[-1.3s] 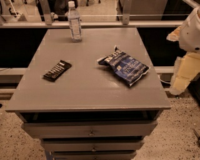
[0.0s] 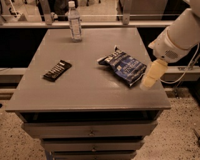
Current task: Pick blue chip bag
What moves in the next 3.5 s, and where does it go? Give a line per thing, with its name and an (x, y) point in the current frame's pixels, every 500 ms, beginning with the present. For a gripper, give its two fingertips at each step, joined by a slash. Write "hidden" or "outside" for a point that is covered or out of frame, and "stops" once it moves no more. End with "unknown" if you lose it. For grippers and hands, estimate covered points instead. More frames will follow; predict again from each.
blue chip bag: (124, 66) (124, 66) (124, 66) (124, 65) (123, 63) (122, 60) (120, 51) (118, 42)
robot gripper: (143, 88)/(149, 46) (134, 85)/(144, 47) (124, 82)/(137, 49) (118, 79)/(130, 52) (117, 73)/(125, 55) (118, 66)/(123, 57) (118, 55)/(122, 47) (117, 46)/(121, 38)

